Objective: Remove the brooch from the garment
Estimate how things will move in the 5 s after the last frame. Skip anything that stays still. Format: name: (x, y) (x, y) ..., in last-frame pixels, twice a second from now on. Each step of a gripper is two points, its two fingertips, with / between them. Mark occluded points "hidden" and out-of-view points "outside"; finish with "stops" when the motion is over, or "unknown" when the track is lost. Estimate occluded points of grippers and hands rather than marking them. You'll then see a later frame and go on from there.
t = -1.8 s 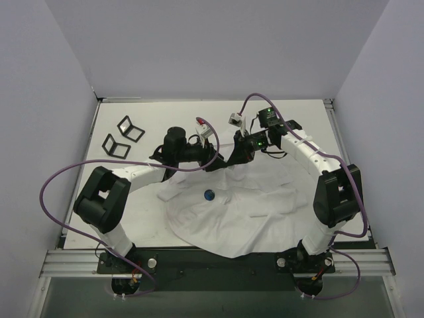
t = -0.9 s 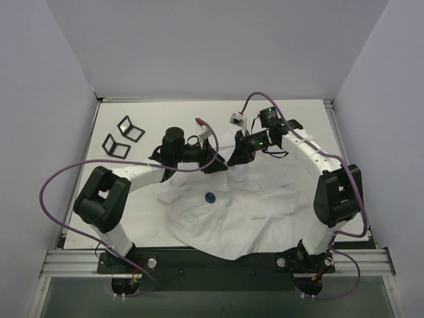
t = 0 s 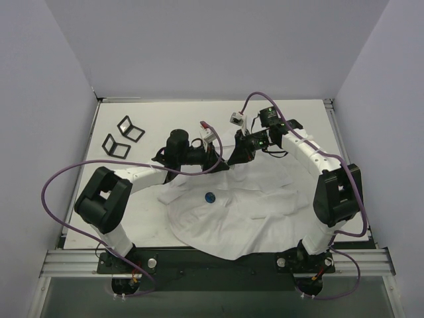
white shirt: (239, 202) (239, 202) (239, 202) (239, 202) (240, 200) (240, 199) (240, 198) (236, 181) (234, 170) stops
round blue brooch: (210, 197) (210, 197) (210, 197) (210, 196) (211, 193) (212, 191) (211, 190) (202, 172) (195, 162) stops
round brooch with white back: (231, 166) (231, 165) (231, 164) (232, 161) (231, 156) (228, 151) (229, 146) (242, 142) (248, 144) (240, 154) (235, 161)
robot's left gripper: (228, 165)/(229, 167) (227, 164)/(229, 166) (226, 161)/(229, 168) (224, 158)/(227, 166) (224, 164)/(224, 164) (224, 164)/(224, 164) (222, 162)/(222, 162) (202, 142)/(202, 142) (199, 136)/(203, 137) (212, 133)/(217, 139) (227, 152)/(230, 158)
robot's right gripper: (228, 163)/(228, 162) (227, 162)/(228, 161) (227, 162)/(228, 161) (231, 156)/(231, 155) (231, 152)/(232, 151) (226, 148)/(227, 147) (228, 142)/(229, 141) (252, 132)/(254, 131) (249, 142)/(250, 141) (241, 150)/(242, 149) (235, 159)/(236, 158)

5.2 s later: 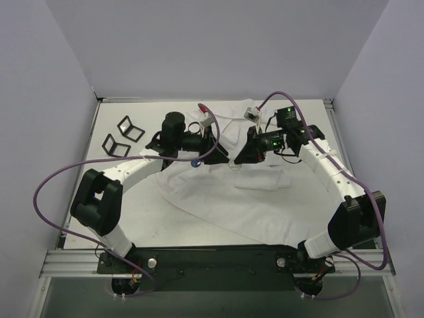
robot's left gripper: (229, 154)/(230, 160) (225, 151)/(226, 157) (230, 157)/(230, 164) (233, 164)/(233, 170) (234, 164)/(234, 168) (235, 164)/(235, 168) (236, 166)/(236, 168) (236, 166)/(236, 168) (236, 165)/(236, 167) stops

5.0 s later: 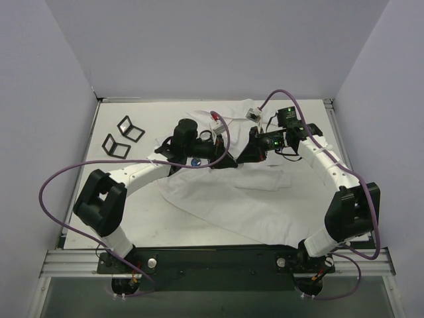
round brooch with white back: (237, 164) (237, 164) (237, 165) (236, 165) (236, 166) (236, 167) (236, 167) (235, 167) (232, 164) (216, 150) (178, 135)
robot's left gripper: (237, 163)/(237, 164) (237, 164)/(238, 165) (237, 165)/(237, 166) (232, 160)/(233, 165) (233, 161)/(234, 164) (234, 163)/(234, 164) (235, 165)/(235, 167) (235, 165)/(235, 166) (234, 164)/(235, 165) (218, 151)/(218, 152) (179, 135)/(180, 136)
robot's right gripper: (237, 161)/(237, 160) (237, 161)/(237, 160) (237, 162)/(237, 161) (236, 162)/(236, 161) (236, 162)/(236, 161) (236, 164)/(236, 163) (235, 164)/(236, 163) (235, 164)/(235, 163) (235, 165)/(236, 162) (240, 168)/(247, 153) (251, 176)/(260, 156)

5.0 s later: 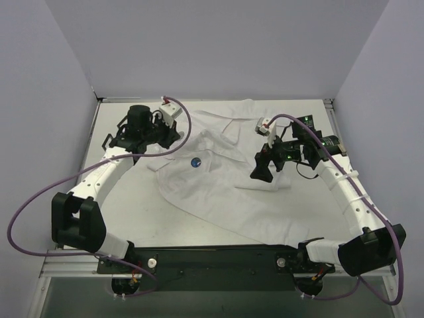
robot's left gripper: (179, 135)/(180, 136) (144, 138)/(146, 138) (125, 150)/(126, 150) (118, 146)/(119, 147) (114, 146)/(115, 146) (115, 147)/(116, 147) (114, 147)/(117, 149) (116, 149)/(121, 152) (116, 146)/(123, 149) (156, 131)/(165, 139) (188, 162)/(193, 171)
robot's right gripper: (251, 176)/(260, 156) (251, 178)/(261, 158) (252, 183)/(261, 163) (252, 185)/(261, 165) (253, 188)/(261, 168) (253, 188)/(261, 168) (253, 188)/(261, 168) (253, 188)/(261, 168) (253, 188)/(261, 168) (252, 185)/(261, 165) (253, 181)/(262, 162)

